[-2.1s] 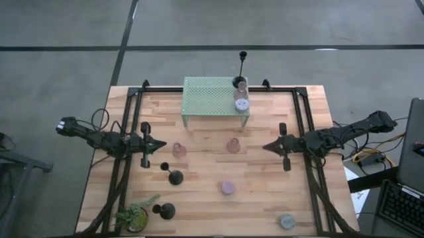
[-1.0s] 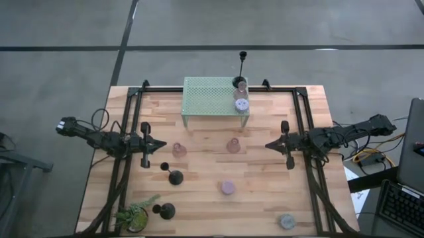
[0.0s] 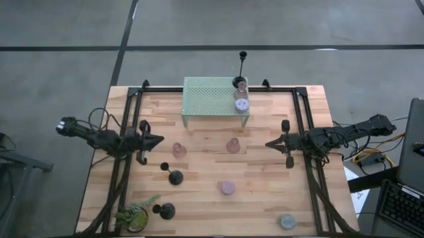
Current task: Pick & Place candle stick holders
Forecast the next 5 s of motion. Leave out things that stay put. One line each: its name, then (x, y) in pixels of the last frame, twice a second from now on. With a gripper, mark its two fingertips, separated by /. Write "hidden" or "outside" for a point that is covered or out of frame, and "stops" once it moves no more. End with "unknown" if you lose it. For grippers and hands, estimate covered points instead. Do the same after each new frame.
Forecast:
black candlestick holder: (172, 174) (172, 174) (172, 174) (172, 174) (172, 174) (172, 174) (172, 174) (172, 173) (176, 160) (183, 130) (200, 99)
robot's left gripper: (164, 138)/(164, 139) (158, 156)/(158, 156) (160, 156)/(157, 161) (165, 162)/(160, 170) (170, 166)/(165, 173) (174, 167)/(170, 175) (174, 169)/(172, 174) (175, 168)/(174, 169) (177, 152)/(176, 153) (184, 122)/(184, 123) (203, 91)/(203, 92)

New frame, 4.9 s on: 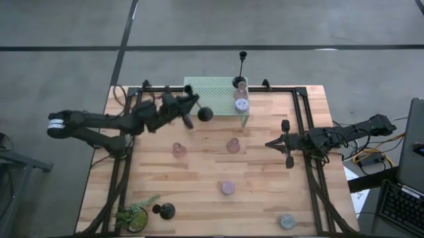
black candlestick holder: (198, 104) (210, 78) (217, 71) (221, 66) stops
robot's left gripper: (197, 94)/(198, 95) (208, 66)/(208, 67) (217, 56)/(218, 57) (220, 54)/(221, 55) (221, 56)/(222, 56) (221, 56)/(222, 57) (223, 57)/(223, 58) (221, 57)/(225, 60) (220, 58)/(225, 62) (221, 63)/(226, 67) (219, 66)/(224, 70)

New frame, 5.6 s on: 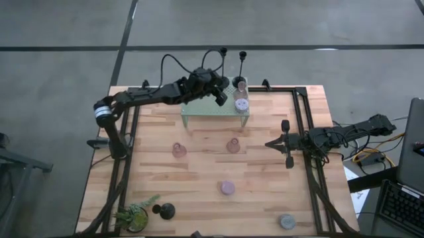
black candlestick holder: (164, 211) (164, 211) (164, 211) (164, 211) (164, 211) (164, 211) (164, 211) (164, 211) (166, 209) (173, 193) (186, 151)
robot's left gripper: (220, 78)/(225, 83) (218, 89)/(221, 95) (210, 106)/(213, 113) (183, 142)/(183, 150) (158, 179)/(156, 187) (154, 202)/(151, 209) (160, 208)/(157, 215) (163, 212)/(159, 219) (165, 215)/(164, 217) (174, 191)/(174, 193) (187, 145)/(188, 146)

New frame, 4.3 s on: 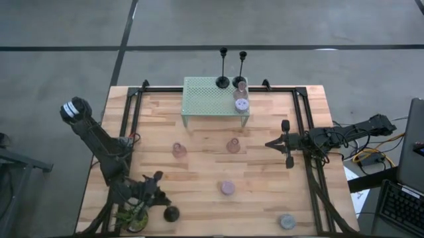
black candlestick holder: (168, 207) (180, 173) (194, 120) (191, 81) (199, 69) (202, 67) (203, 68) stops
robot's left gripper: (170, 205)/(169, 206) (181, 168)/(181, 169) (195, 106)/(195, 107) (189, 64)/(190, 65) (201, 52)/(202, 53) (202, 54)/(203, 54) (202, 56)/(203, 56) (203, 57)/(204, 58) (206, 60)/(207, 61) (200, 63)/(205, 66) (196, 78)/(201, 83)

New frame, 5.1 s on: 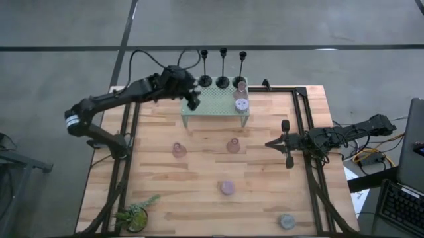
pink glass holder: (233, 145) (233, 145) (233, 145) (233, 145) (233, 145) (233, 145) (231, 140) (229, 136) (224, 105) (223, 96) (224, 91)
robot's left gripper: (196, 85)/(200, 90) (219, 120)/(220, 127) (233, 132)/(234, 139) (237, 137)/(237, 144) (237, 140)/(237, 147) (235, 140)/(235, 141) (233, 141)/(233, 142) (227, 128)/(227, 129) (219, 98)/(219, 98) (218, 85)/(218, 86) (219, 85)/(219, 86)

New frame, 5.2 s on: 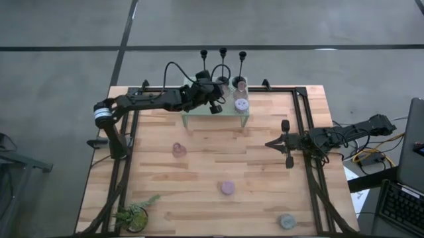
robot's left gripper: (220, 85)/(221, 86) (220, 83)/(221, 85) (214, 80)/(215, 82) (212, 87)/(212, 87) (213, 89)/(213, 89) (219, 88)/(219, 88) (212, 87)/(212, 87) (210, 112)/(210, 112) (190, 137)/(191, 140) (177, 147)/(179, 156) (179, 148)/(180, 156)

